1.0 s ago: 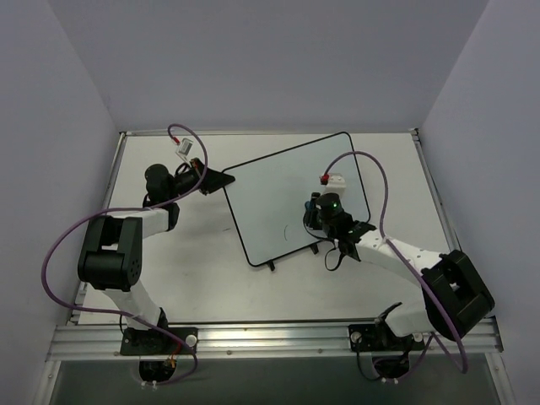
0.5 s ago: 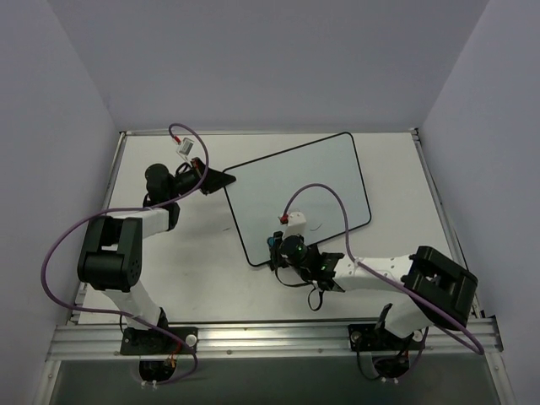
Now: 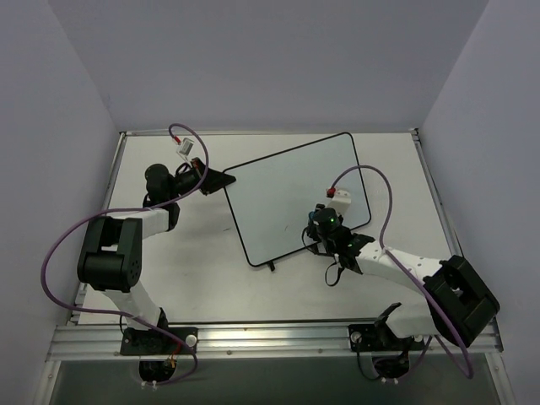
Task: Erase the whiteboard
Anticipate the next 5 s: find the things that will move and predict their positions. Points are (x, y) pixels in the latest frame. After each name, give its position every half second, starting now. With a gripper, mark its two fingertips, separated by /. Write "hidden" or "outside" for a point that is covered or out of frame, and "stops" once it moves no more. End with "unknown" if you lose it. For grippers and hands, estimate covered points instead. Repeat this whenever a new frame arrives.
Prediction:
black-framed whiteboard: (298, 197) (298, 197) (298, 197) (298, 197) (298, 197) (295, 198) (288, 200) (285, 201) (282, 203) (278, 206) (274, 208)
blue bone-shaped eraser: (313, 219) (326, 218) (302, 224) (283, 229) (284, 228) (323, 218) (333, 207) (341, 204) stops
robot's left gripper: (235, 177)/(235, 177) (235, 177)/(235, 177) (234, 177)/(234, 177) (234, 177)/(235, 177) (234, 178)/(234, 178) (231, 178)/(231, 178) (222, 181)/(222, 181) (220, 185)/(220, 185) (217, 187)/(217, 187) (209, 192)/(210, 192) (205, 190)/(210, 194)
robot's right gripper: (312, 223)/(316, 223) (324, 221)/(327, 222) (299, 227)/(303, 227) (292, 226)/(296, 227) (280, 232)/(284, 232) (322, 221)/(325, 222) (330, 208)/(333, 209) (342, 205)/(345, 206) stops

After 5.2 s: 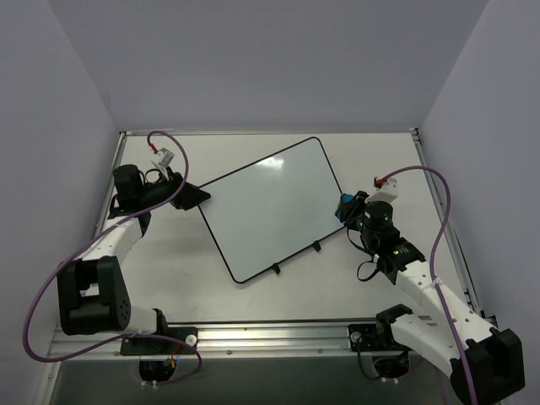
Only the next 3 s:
blue bone-shaped eraser: (344, 204) (345, 205) (361, 211) (386, 203) (385, 203) hidden (385, 202)
robot's left gripper: (202, 189)/(210, 194) (194, 187)/(210, 194) (172, 178)/(195, 186) (104, 203)/(137, 190) (99, 219)/(135, 207) (92, 222)/(130, 211) (75, 237)/(117, 227)
robot's right gripper: (343, 206)/(346, 207) (342, 206)/(346, 207) (357, 214)/(361, 216) (385, 201)/(389, 203) (373, 201)/(391, 210) (363, 173)/(396, 182) (420, 204)/(460, 218)

